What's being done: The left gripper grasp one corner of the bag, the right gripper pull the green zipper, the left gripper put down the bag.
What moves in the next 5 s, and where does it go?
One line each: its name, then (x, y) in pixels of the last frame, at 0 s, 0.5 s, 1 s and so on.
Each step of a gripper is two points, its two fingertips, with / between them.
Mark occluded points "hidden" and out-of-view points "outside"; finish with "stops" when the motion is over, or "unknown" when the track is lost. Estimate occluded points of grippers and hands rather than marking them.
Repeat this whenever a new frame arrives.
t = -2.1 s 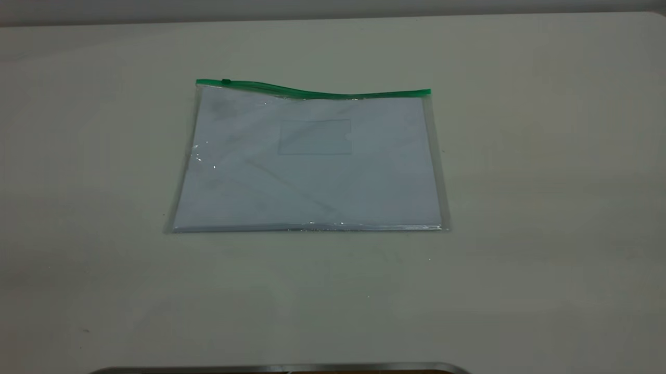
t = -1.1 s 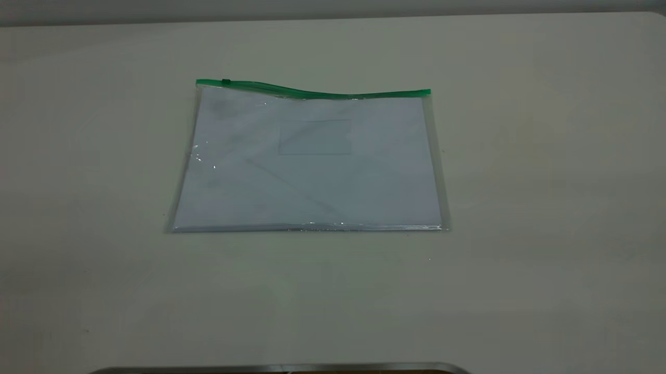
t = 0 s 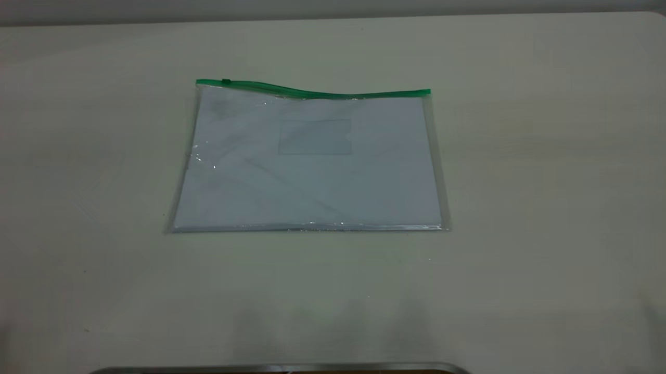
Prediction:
clear document bag with green zipper: (310, 161) (310, 161) (310, 161) (310, 161) (310, 160) (310, 159) (313, 151) (336, 158) (343, 162) (347, 165) (351, 167)
robot's left gripper: outside outside (78, 39)/(113, 31) (159, 89)/(183, 79) (209, 110)/(231, 102) (223, 108)/(238, 102) (245, 82)/(247, 82) (281, 81)/(281, 82) (288, 82)/(289, 84) (298, 83)/(298, 85) (299, 79)/(300, 81)
robot's right gripper: outside outside outside outside outside outside outside outside/(374, 4) (310, 38)/(329, 39) (292, 43)/(314, 43) (292, 52)/(311, 51)

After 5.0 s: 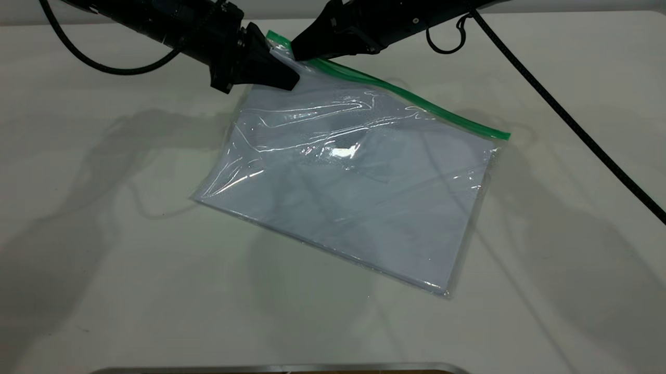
clear document bag with green zipper: (351, 167) (353, 164) (352, 165) (352, 165) (342, 154) (316, 142) (301, 132) (298, 123) stops
robot's left gripper: (299, 80)/(299, 82) (301, 75)/(301, 77) (300, 76)/(301, 78) (299, 76)/(299, 78) (290, 63)/(290, 64) (274, 44)/(274, 46) (256, 39)/(256, 41) (250, 34)/(250, 35) stops
robot's right gripper: (292, 51)/(311, 51) (294, 51)/(308, 51) (296, 50)/(302, 50) (300, 49)/(302, 49) (303, 43)/(304, 43) (312, 46)/(313, 46) (340, 73)/(341, 72) (375, 74)/(376, 74) (415, 97)/(416, 97) (445, 102)/(446, 101) (440, 81)/(445, 82)

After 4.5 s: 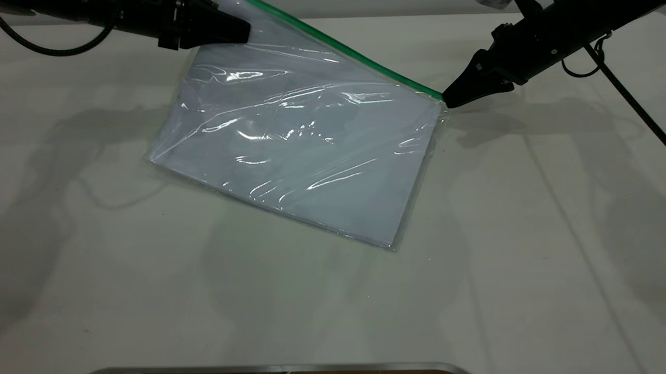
clear document bag with green zipper: (297, 123) (295, 128) (299, 148) stops
robot's left gripper: (250, 33)/(250, 34) (248, 35)/(249, 36) (236, 11)/(249, 10) outside outside outside outside outside outside outside outside
robot's right gripper: (446, 102)/(447, 101) (439, 76)/(445, 78) outside outside outside outside outside outside outside outside outside

